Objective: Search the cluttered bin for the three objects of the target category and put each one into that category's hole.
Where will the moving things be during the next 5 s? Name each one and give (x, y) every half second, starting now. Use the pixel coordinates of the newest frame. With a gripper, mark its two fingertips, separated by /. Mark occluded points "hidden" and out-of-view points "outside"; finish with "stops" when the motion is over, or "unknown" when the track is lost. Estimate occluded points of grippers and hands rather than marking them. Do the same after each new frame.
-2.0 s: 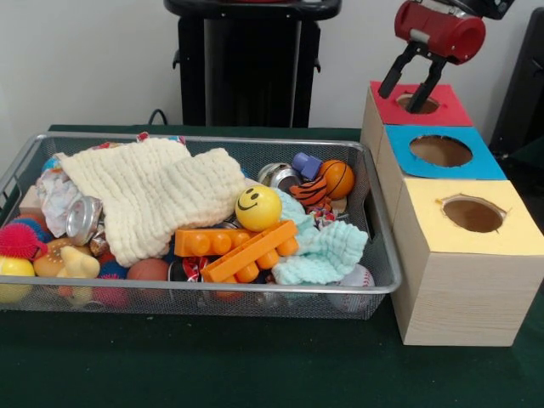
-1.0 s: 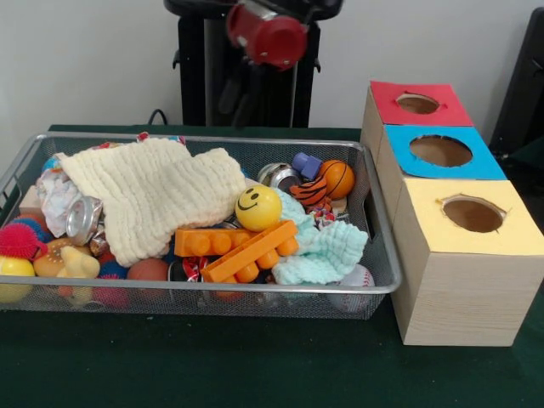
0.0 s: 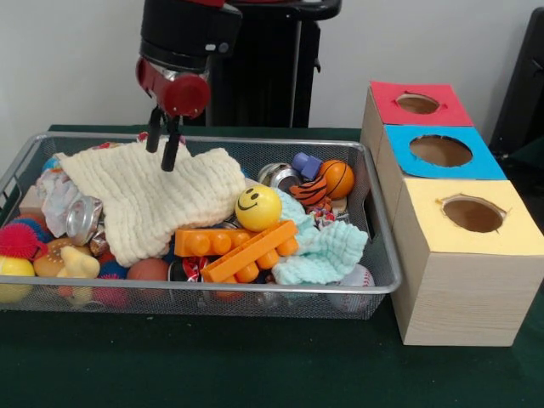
cream cloth: (150, 194) (150, 195) (151, 196) (163, 193) (201, 175) (251, 138) (275, 117) (283, 142) (291, 189) (292, 194) (292, 194)
gripper: (160, 164)/(147, 150) (182, 188)/(167, 174) (179, 203)/(165, 191) (189, 196)/(189, 196) (216, 135)/(216, 135) (239, 96)/(239, 96) (267, 71)/(267, 71) (282, 50)/(279, 48) (291, 55)/(266, 41) (273, 65)/(249, 52) (196, 126)/(177, 114)

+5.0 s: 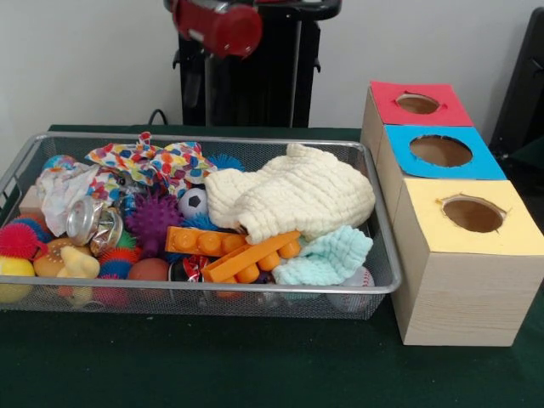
crushed clear plastic bottle: (134, 196) (134, 196) (134, 196) (134, 196) (134, 196) (134, 196) (136, 198) (134, 199) (134, 200) (136, 194) (135, 179)
gripper: (212, 111)/(192, 99) (185, 167)/(166, 154) (197, 193)/(177, 181) (184, 210)/(163, 197) (159, 192)/(138, 177) (134, 201)/(116, 185) (130, 212)/(115, 196) (126, 214)/(111, 198) (124, 212)/(110, 199) (130, 208)/(116, 197) (117, 181)/(117, 181)

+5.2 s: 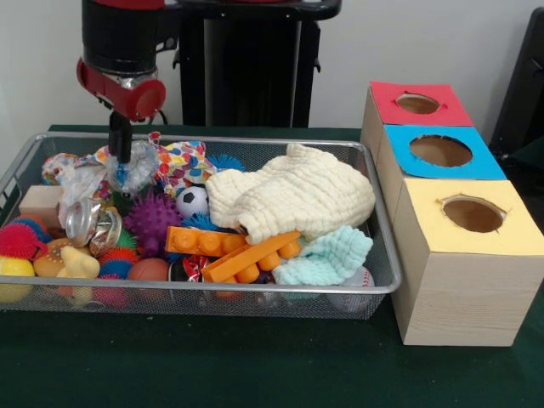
crushed clear plastic bottle: (133, 167) (179, 193) (202, 198) stops
gripper: (114, 155)/(114, 155) (127, 133)/(127, 133) (183, 109)/(183, 109) (216, 118)/(188, 106) (221, 151)/(193, 141) (218, 182)/(191, 174) (222, 196)/(194, 189) (239, 204)/(211, 198) (227, 196)/(198, 188) (217, 186)/(187, 178) (219, 189)/(190, 181)

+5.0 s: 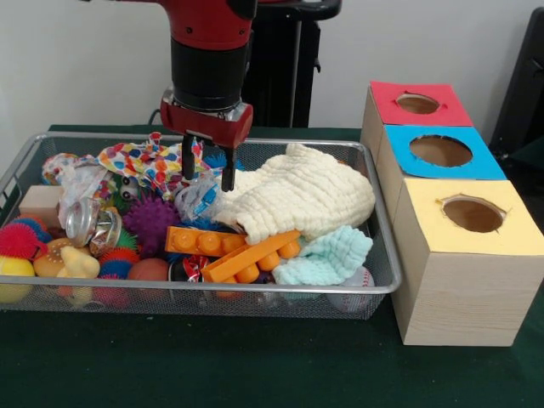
crushed clear plastic bottle: (200, 197) (203, 200) (201, 203) (191, 203) (184, 208) (187, 207) (193, 205) (194, 204) (194, 201) (191, 190) (201, 169)
gripper: (217, 188)/(188, 180) (228, 197)/(200, 190) (222, 206)/(193, 198) (207, 202)/(181, 194) (190, 202)/(178, 198) (194, 199)/(182, 195) (204, 197)/(192, 192) (206, 195)/(193, 190) (207, 193)/(195, 189) (207, 184)/(194, 179) (209, 168)/(195, 163)

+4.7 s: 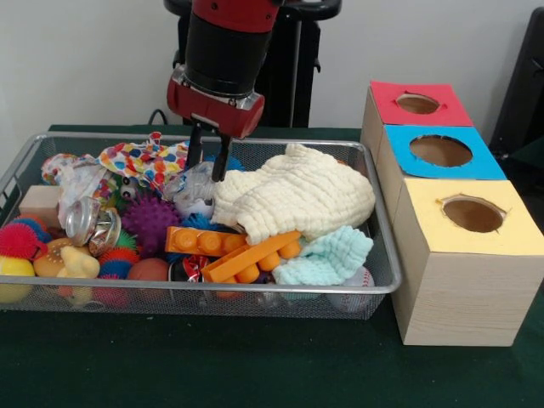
crushed clear plastic bottle: (190, 185) (208, 159) (262, 110) (306, 96) (352, 94) (388, 102) (410, 109) (422, 118) (427, 131) (441, 134) (445, 139)
gripper: (206, 178)/(193, 173) (220, 151)/(206, 146) (271, 105)/(256, 99) (331, 82)/(315, 77) (365, 82)/(350, 77) (406, 90)/(392, 84) (438, 94)/(424, 89) (438, 107)/(424, 101) (442, 121)/(428, 115) (460, 125)/(445, 119) (466, 125)/(452, 119)

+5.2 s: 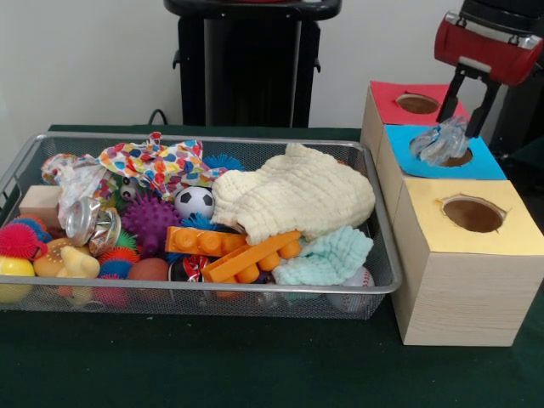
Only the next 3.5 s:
crushed clear plastic bottle: (440, 142) (425, 145) (431, 141) (440, 140) (443, 141) (442, 147) hidden hidden
gripper: (458, 130)/(443, 125) (440, 138)/(427, 132) (446, 132)/(433, 126) (458, 128)/(444, 122) (461, 129)/(448, 123) (458, 134)/(442, 126) (466, 137)/(437, 123) (449, 136)/(422, 120)

